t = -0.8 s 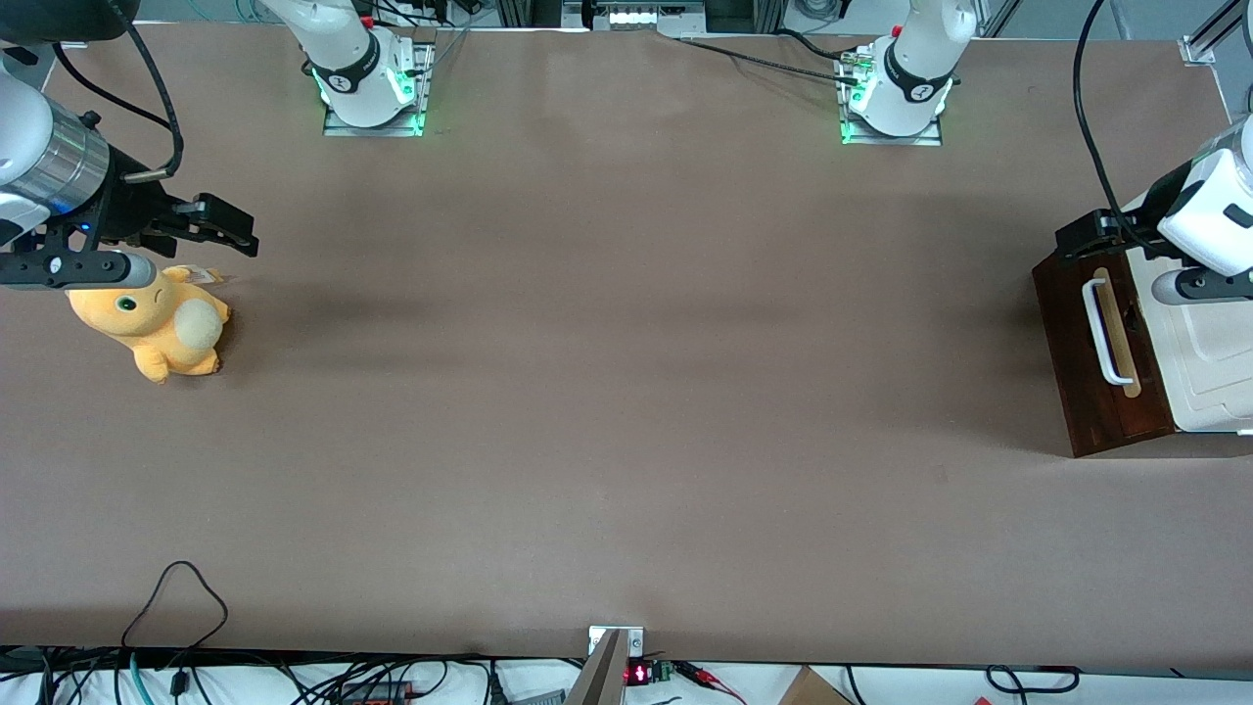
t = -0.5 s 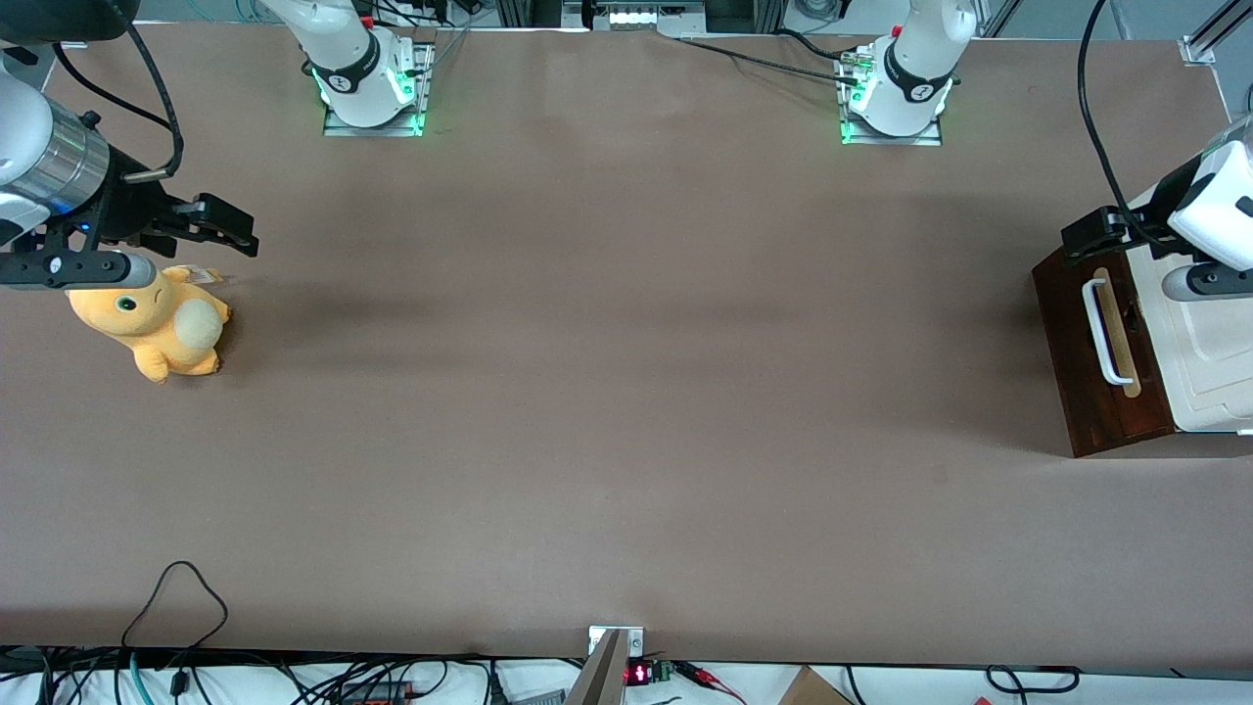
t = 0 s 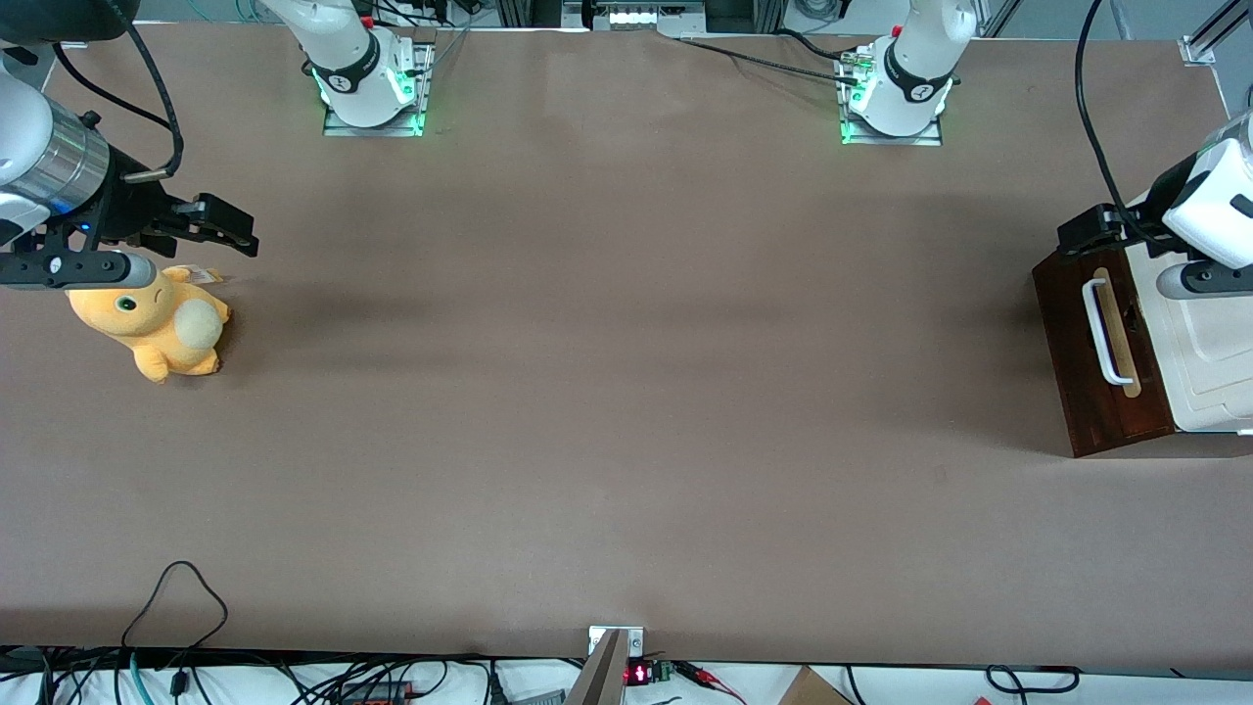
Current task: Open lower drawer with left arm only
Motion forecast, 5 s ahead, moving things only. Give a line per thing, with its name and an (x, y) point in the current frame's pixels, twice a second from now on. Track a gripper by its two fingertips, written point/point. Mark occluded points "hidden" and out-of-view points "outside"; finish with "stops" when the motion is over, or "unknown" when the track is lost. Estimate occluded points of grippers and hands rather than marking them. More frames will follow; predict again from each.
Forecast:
wooden drawer with white handle: (1163, 333) (1163, 333) (1163, 333) (1163, 333) (1163, 333) (1163, 333) (1163, 333) (1163, 333) (1158, 333) (1141, 333) (1123, 334)
gripper: (1063, 255)/(1147, 250) (1060, 252)/(1144, 248) (1055, 297)/(1142, 289) (1035, 300)/(1103, 287) (1035, 312)/(1088, 304) (1072, 321)/(1123, 313) (1093, 326)/(1133, 320) (1105, 328)/(1121, 326) (1104, 330)/(1116, 328) (1084, 333)/(1095, 331) (1065, 335)/(1076, 333)

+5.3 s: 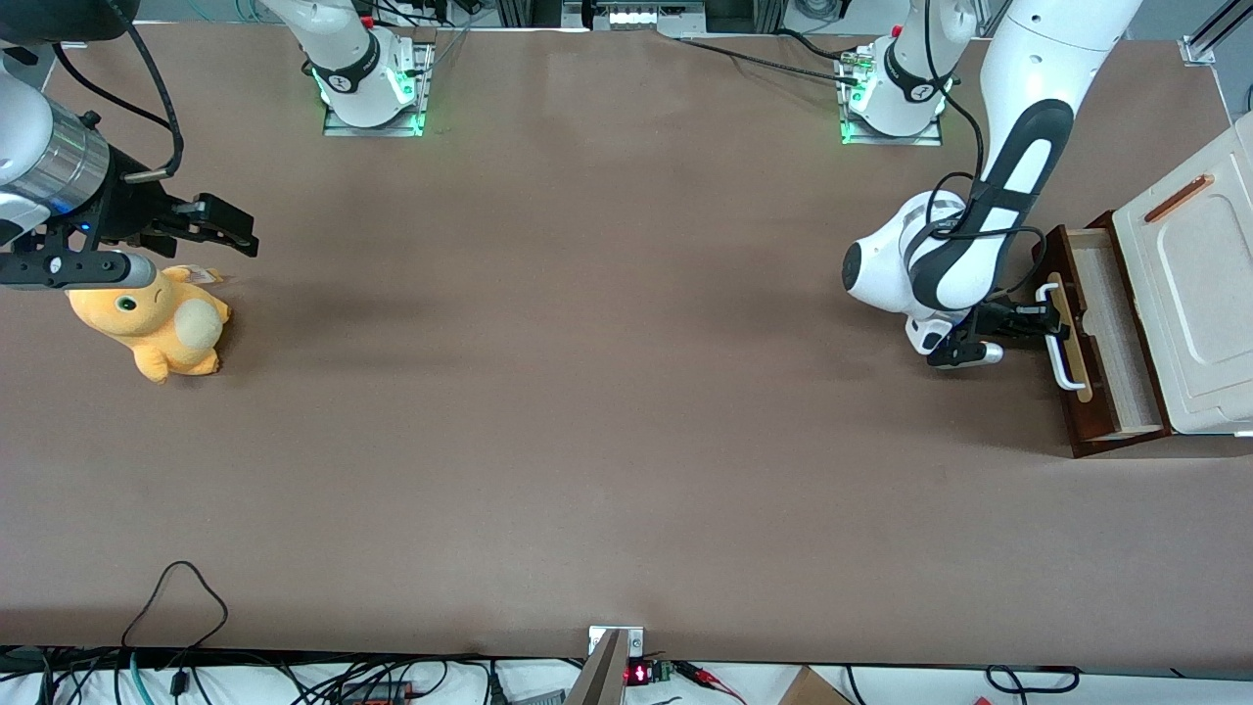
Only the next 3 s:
gripper: (1058, 336)/(1069, 334) (1043, 337)/(1053, 335) (1008, 346)/(1031, 342) (962, 342)/(1029, 329) (963, 311)/(1039, 298) (1026, 267)/(1106, 264) (1027, 263)/(1109, 264)

